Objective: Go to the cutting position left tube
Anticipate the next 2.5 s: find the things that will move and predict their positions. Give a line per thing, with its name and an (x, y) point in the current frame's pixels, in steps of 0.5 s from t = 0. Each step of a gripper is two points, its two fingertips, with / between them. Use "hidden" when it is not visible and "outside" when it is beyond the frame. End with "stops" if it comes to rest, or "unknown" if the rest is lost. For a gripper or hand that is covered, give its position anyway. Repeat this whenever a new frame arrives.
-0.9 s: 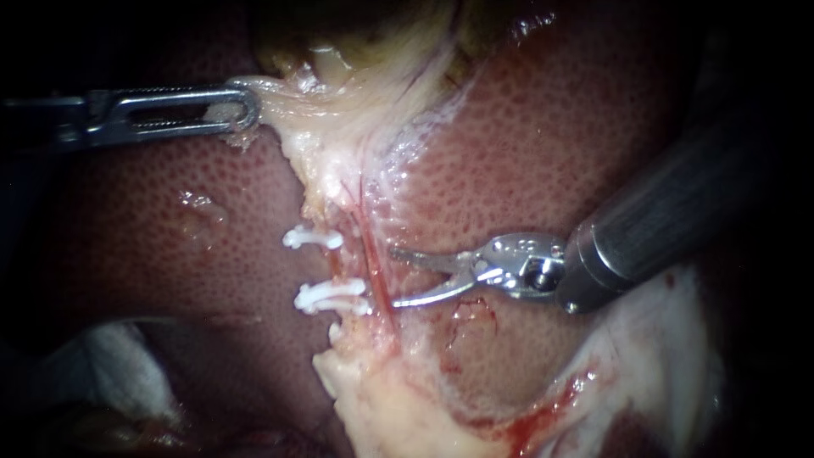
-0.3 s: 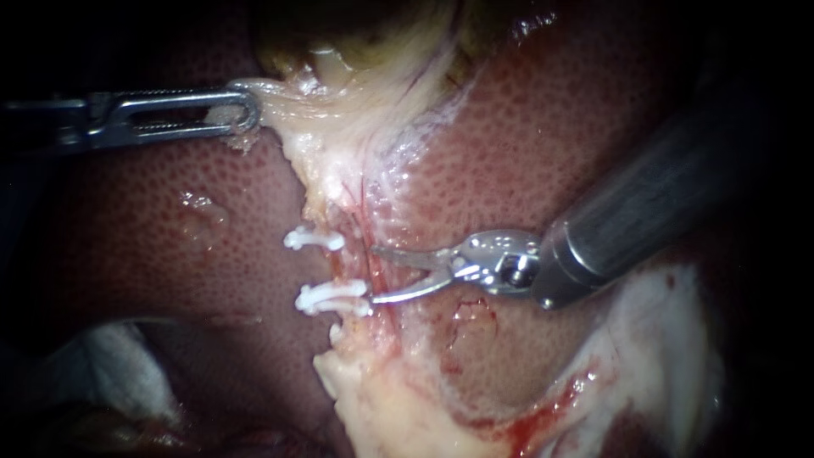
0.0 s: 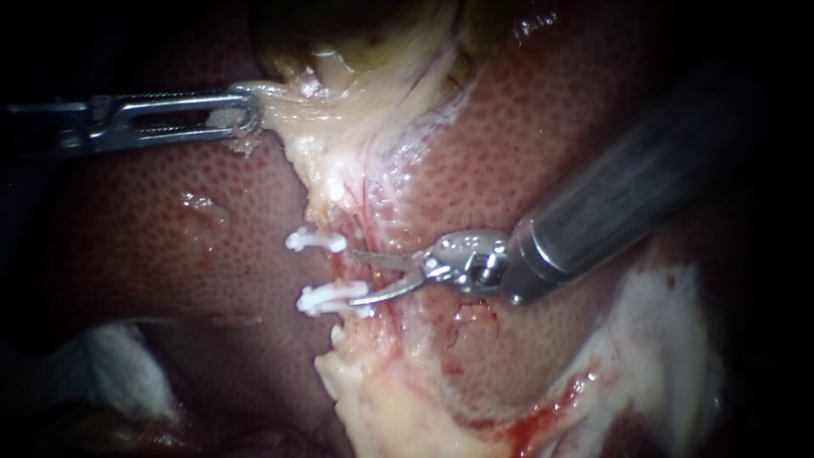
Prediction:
right gripper: (348, 252)/(348, 303) (332, 260)/(327, 305) (310, 261)/(307, 312) (301, 258)/(297, 308) (292, 255)/(288, 304) (285, 253)/(281, 302)

